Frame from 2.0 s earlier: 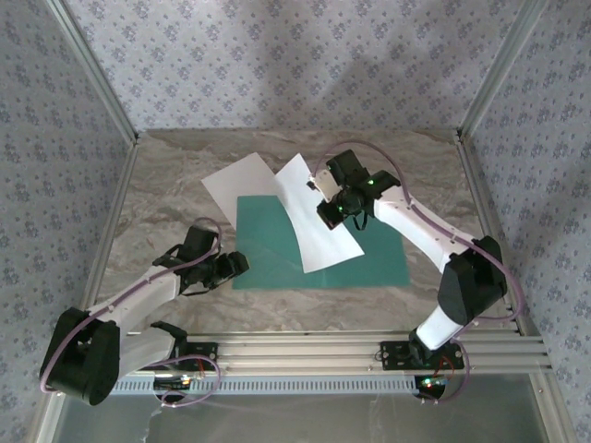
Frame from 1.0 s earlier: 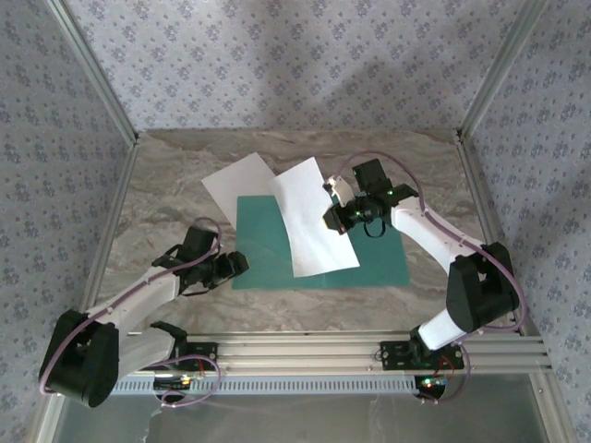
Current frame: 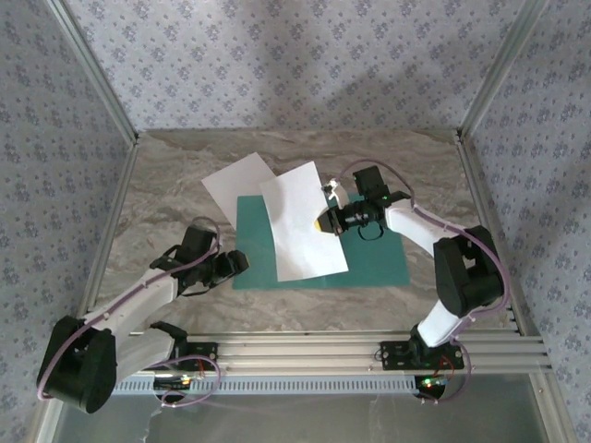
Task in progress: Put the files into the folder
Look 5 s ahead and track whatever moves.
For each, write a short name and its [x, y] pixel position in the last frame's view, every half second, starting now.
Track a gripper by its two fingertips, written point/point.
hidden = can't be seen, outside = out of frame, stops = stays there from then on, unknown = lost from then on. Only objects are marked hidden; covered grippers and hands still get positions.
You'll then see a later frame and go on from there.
white paper sheet: [301, 223] [298, 224] [295, 224] [293, 226] [290, 229] [286, 230] [285, 230] [281, 231] [277, 232] stops
robot's right gripper: [316, 225]/[316, 225] [312, 226]/[312, 226] [310, 226]/[310, 226] [308, 228]/[308, 228] [306, 231]/[306, 231] [301, 232]/[301, 232] [301, 231]/[301, 231] [299, 232]/[299, 232] [293, 233]/[293, 233] [291, 233]/[295, 233] [295, 222]/[300, 223]

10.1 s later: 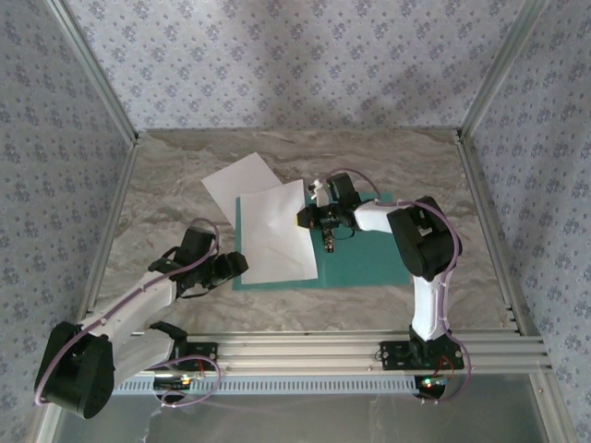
robot's left gripper: [228, 276]/[245, 266] [228, 276]/[245, 267] [228, 277]/[245, 267] [228, 277]/[245, 268] [229, 275]/[245, 266] [226, 260]/[244, 252] [248, 231]/[271, 230] [266, 230]/[295, 236] [266, 234]/[294, 242] stops
robot's right gripper: [296, 221]/[296, 221] [292, 222]/[292, 222] [293, 225]/[294, 225] [292, 226]/[293, 227] [290, 228]/[291, 228] [297, 220]/[308, 222] [327, 225]/[341, 228] [342, 245]/[357, 249] stops

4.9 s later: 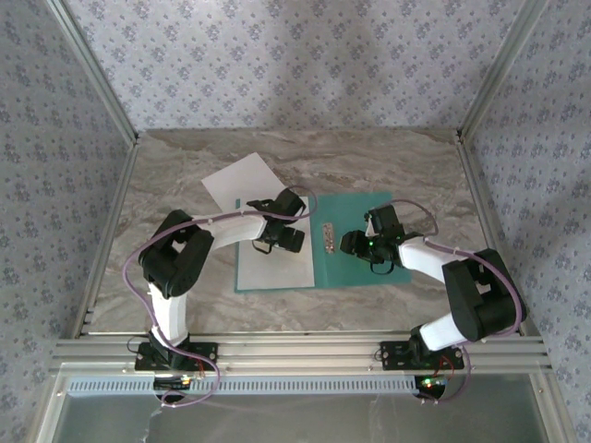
robot's left gripper: [267, 237]/[293, 244] [265, 238]/[291, 244] [264, 238]/[291, 244] [263, 239]/[290, 244] [260, 239]/[288, 245] [265, 222]/[293, 226] [287, 233]/[305, 236] [308, 250]/[321, 252] [311, 250]/[320, 251] stops
robot's right gripper: [344, 246]/[358, 251] [344, 246]/[358, 251] [344, 246]/[358, 252] [343, 247]/[357, 253] [342, 248]/[356, 253] [335, 253]/[347, 258] [334, 246]/[346, 251] [344, 263]/[354, 267] stops

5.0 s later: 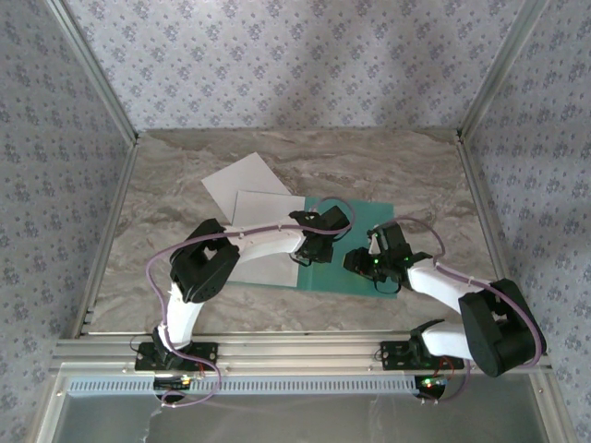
robot's left gripper: [314, 254]/[319, 255] [314, 253]/[319, 254] [315, 254]/[319, 254] [315, 254]/[319, 254] [318, 255]/[320, 255] [318, 255]/[320, 255] [318, 254]/[319, 254] [312, 242]/[316, 243] [300, 220]/[312, 221] [302, 233]/[313, 235] [314, 248]/[320, 250]
robot's right gripper: [345, 263]/[354, 267] [346, 263]/[355, 268] [346, 263]/[355, 268] [345, 263]/[355, 268] [345, 264]/[355, 268] [345, 261]/[354, 266] [345, 261]/[354, 265] [345, 261]/[355, 265] [351, 258]/[360, 262] [357, 255]/[368, 260] [359, 249]/[370, 254]

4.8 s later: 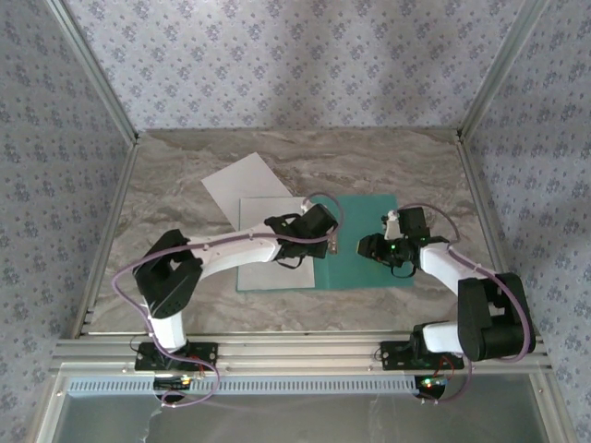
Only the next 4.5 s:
white paper sheet: [249, 195] [249, 195] [249, 195] [249, 195] [249, 195] [249, 195] [249, 195] [245, 198] [227, 203] [209, 209]
robot's left gripper: [312, 241]/[320, 243] [319, 249]/[324, 250] [326, 219]/[331, 220] [323, 213]/[328, 214] [286, 189]/[297, 189] [234, 215]/[244, 209] [235, 217]/[245, 211] [221, 223]/[229, 218] [182, 234]/[193, 228] [219, 225]/[228, 220]
robot's right gripper: [359, 250]/[369, 254] [359, 251]/[369, 255] [359, 253]/[369, 257] [359, 253]/[369, 257] [360, 249]/[370, 254] [356, 245]/[366, 250] [351, 249]/[361, 254] [351, 251]/[361, 256] [346, 248]/[356, 252] [339, 243]/[349, 246]

